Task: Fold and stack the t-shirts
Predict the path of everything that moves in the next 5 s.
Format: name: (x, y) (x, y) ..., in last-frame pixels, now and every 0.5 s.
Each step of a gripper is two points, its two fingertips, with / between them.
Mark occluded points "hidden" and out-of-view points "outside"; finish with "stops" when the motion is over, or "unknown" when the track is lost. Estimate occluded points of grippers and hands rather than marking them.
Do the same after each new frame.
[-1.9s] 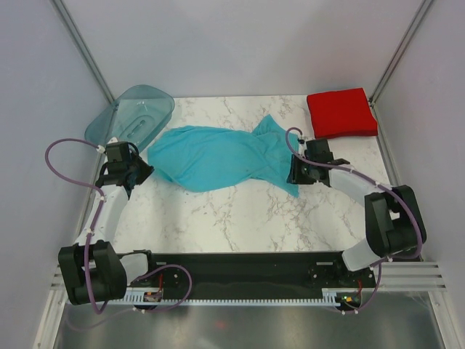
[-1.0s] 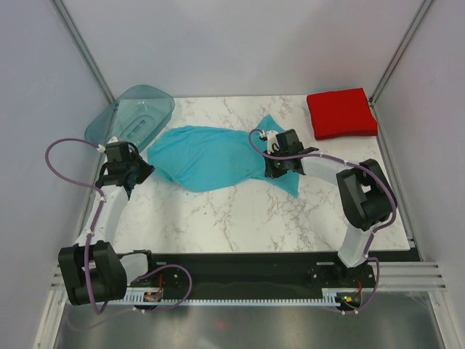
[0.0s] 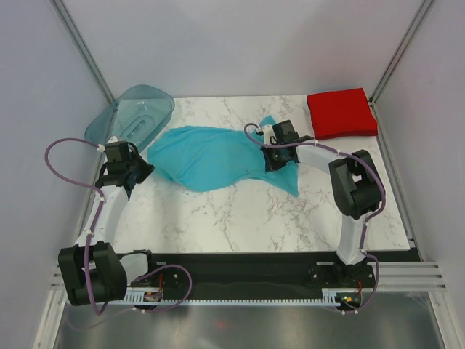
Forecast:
turquoise t-shirt: (225, 157) (225, 158) (225, 159) (226, 161) (226, 161) (226, 161) (226, 161) (226, 161) (225, 159) (215, 142) (240, 168)
robot's left gripper: (153, 167)/(153, 167) (154, 168)/(154, 168) (155, 170)/(155, 170) (155, 170)/(155, 170) (155, 170)/(155, 170) (156, 170)/(156, 170) (156, 170)/(156, 170) (157, 171)/(157, 171) (155, 168)/(155, 168) (116, 98)/(116, 98) (69, 113)/(69, 113)
robot's right gripper: (267, 169)/(267, 169) (262, 173)/(263, 172) (254, 180)/(254, 180) (263, 192)/(268, 191) (290, 194)/(295, 196) (290, 203)/(294, 205) (288, 205)/(292, 208) (286, 208)/(288, 209) (292, 202)/(292, 202) (316, 100)/(316, 100) (445, 104)/(445, 104)

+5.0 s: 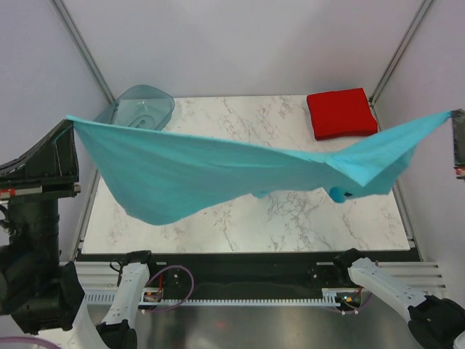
turquoise t-shirt: (240, 169) (267, 208) (233, 198) (227, 188) (227, 187) (227, 190) (227, 195) (227, 198) stops
robot's left gripper: (66, 114)/(66, 114) (111, 110)/(111, 110) (141, 146)/(141, 146) (140, 129)/(140, 129) (141, 134)/(141, 134) (140, 143)/(140, 143) (138, 150)/(138, 150) (137, 161)/(137, 161) (138, 168)/(138, 168) (139, 169)/(139, 169) (135, 165)/(135, 165)
robot's right gripper: (457, 105)/(457, 105) (380, 48)/(380, 48) (275, 113)/(275, 113) (268, 98)/(268, 98) (281, 112)/(281, 112) (289, 131)/(289, 131) (295, 146)/(295, 146) (296, 171)/(296, 171) (296, 167)/(296, 167) (297, 189)/(297, 189) (297, 188)/(297, 188)

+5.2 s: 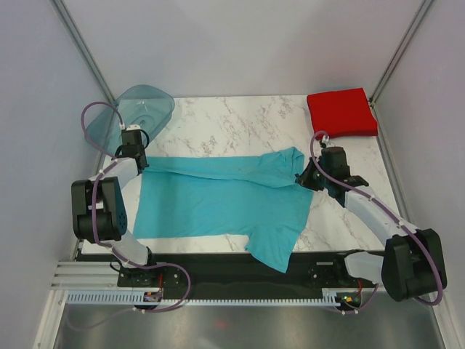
robot's left gripper: (135, 165)/(135, 165) (137, 172)/(137, 172) (143, 161)/(149, 160) (162, 160)/(166, 159) (162, 161)/(167, 159) (163, 156)/(167, 155) (162, 138)/(168, 136) (165, 164)/(172, 161) (167, 165)/(173, 161) (176, 158)/(181, 154) (179, 161)/(184, 157)
robot's right gripper: (297, 181)/(297, 181) (298, 187)/(299, 188) (290, 162)/(296, 164) (289, 156)/(295, 157) (295, 152)/(295, 152) (299, 148)/(299, 148) (299, 140)/(305, 142) (286, 183)/(288, 183) (291, 181)/(295, 182) (289, 178)/(294, 181) (290, 184)/(292, 186)

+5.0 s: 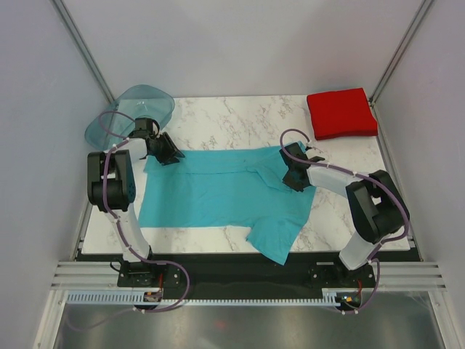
robot's left gripper: (179, 160)/(184, 156) (179, 160)/(184, 156) (179, 160)/(184, 156) (179, 160)/(184, 156) (179, 160)/(184, 155) (174, 146)/(180, 142) (177, 162)/(183, 158) (177, 162)/(182, 158) (177, 160)/(182, 156) (146, 165)/(151, 159) (147, 220)/(151, 213)
robot's right gripper: (290, 184)/(292, 186) (294, 185)/(294, 185) (294, 185)/(294, 185) (293, 189)/(293, 189) (292, 189)/(295, 192) (304, 149)/(309, 152) (303, 148)/(308, 150) (310, 151)/(310, 151) (314, 149)/(314, 149) (310, 147)/(316, 152) (299, 169)/(305, 174)

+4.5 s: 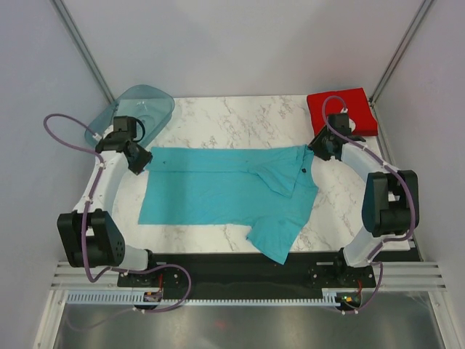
robot's left gripper: (143, 169)/(148, 163) (148, 221)/(152, 213) (152, 224)/(155, 214) (148, 224)/(149, 215) (149, 221)/(149, 221) (149, 219)/(149, 219) (150, 219)/(150, 219) (150, 219)/(150, 219) (150, 218)/(150, 218) (150, 218)/(150, 218) (152, 206)/(152, 206)
robot's right gripper: (309, 148)/(315, 153) (299, 170)/(305, 174) (296, 165)/(301, 170) (297, 168)/(302, 172) (284, 214)/(291, 218) (287, 242)/(295, 245) (279, 259)/(287, 261) (277, 256)/(285, 259) (278, 257)/(286, 260) (285, 256)/(285, 256) (281, 225)/(281, 225)

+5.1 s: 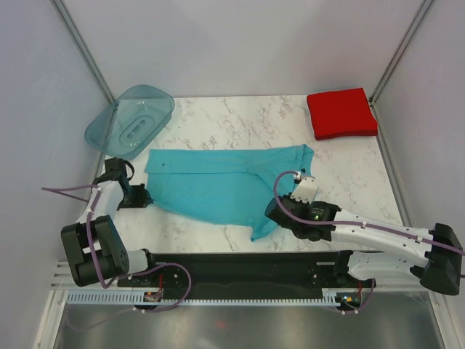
turquoise t-shirt: (232, 186) (231, 182) (231, 178) (230, 175) stops
robot's left gripper: (151, 202)/(151, 202) (151, 196)/(151, 196) (151, 190)/(151, 190) (151, 181)/(151, 181) (150, 175)/(150, 175) (138, 174)/(140, 170) (150, 184)/(153, 180) (147, 191)/(150, 188) stops
robot's right gripper: (284, 215)/(284, 215) (298, 185)/(298, 185) (304, 171)/(304, 171) (304, 170)/(304, 170) (303, 168)/(303, 168) (299, 166)/(299, 166) (296, 164)/(296, 164) (293, 155)/(293, 155) (290, 146)/(290, 146) (280, 139)/(280, 139) (271, 142)/(271, 142)

